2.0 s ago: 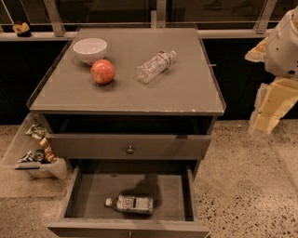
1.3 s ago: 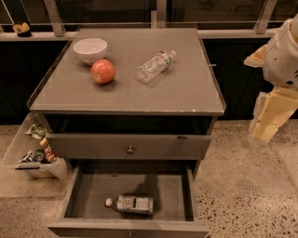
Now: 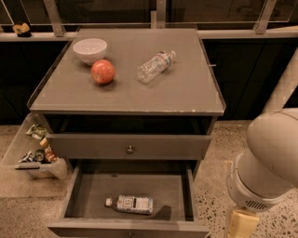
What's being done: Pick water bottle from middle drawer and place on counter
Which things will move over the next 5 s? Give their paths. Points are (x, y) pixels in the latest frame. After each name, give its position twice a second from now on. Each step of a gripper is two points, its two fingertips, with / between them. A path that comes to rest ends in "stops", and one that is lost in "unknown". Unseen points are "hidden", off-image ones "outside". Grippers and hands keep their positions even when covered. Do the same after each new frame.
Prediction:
robot gripper with yellow fingers: (233, 236)/(228, 165) (216, 236)/(203, 180) (199, 236)/(178, 195) (180, 236)/(157, 202) (178, 236)/(155, 201) (161, 236)/(140, 189) (154, 236)/(133, 185) (149, 236)/(133, 185) (145, 236)/(131, 184) (146, 228)/(134, 177) (148, 219)/(139, 169)

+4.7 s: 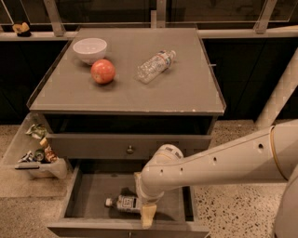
white-capped labeled plastic bottle: (131, 205) (131, 205) (131, 205) (131, 205) (131, 205) (131, 205) (130, 203) (129, 202) (130, 202) (131, 202) (137, 198)
robot gripper with yellow fingers: (146, 226)/(136, 175) (148, 216)/(140, 165) (145, 215)/(136, 166) (140, 217)/(131, 170) (138, 218)/(130, 173) (136, 218)/(130, 177) (135, 215)/(131, 186) (134, 211)/(132, 194) (135, 210)/(133, 194) (136, 210)/(134, 194) (142, 207)/(139, 191)

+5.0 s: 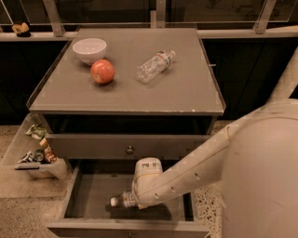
white-capped labeled plastic bottle: (137, 198) (139, 191) (142, 179) (146, 165) (146, 154) (150, 145) (162, 141) (175, 124) (175, 123) (169, 99) (163, 76)
robot gripper with yellow fingers: (142, 207)/(139, 191) (145, 199)/(143, 183) (148, 187)/(147, 172) (152, 173)/(151, 158) (153, 162)/(152, 146) (157, 154)/(157, 137) (170, 150)/(169, 133) (182, 135)/(182, 116) (181, 137)/(180, 116) (175, 111)/(173, 92) (169, 86)/(166, 68)

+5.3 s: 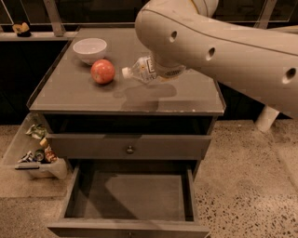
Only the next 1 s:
white-capped labeled plastic bottle: (158, 67) (169, 77) (168, 75)
robot gripper with yellow fingers: (164, 79)/(162, 60) (174, 87)/(172, 69) (174, 85)/(171, 67)

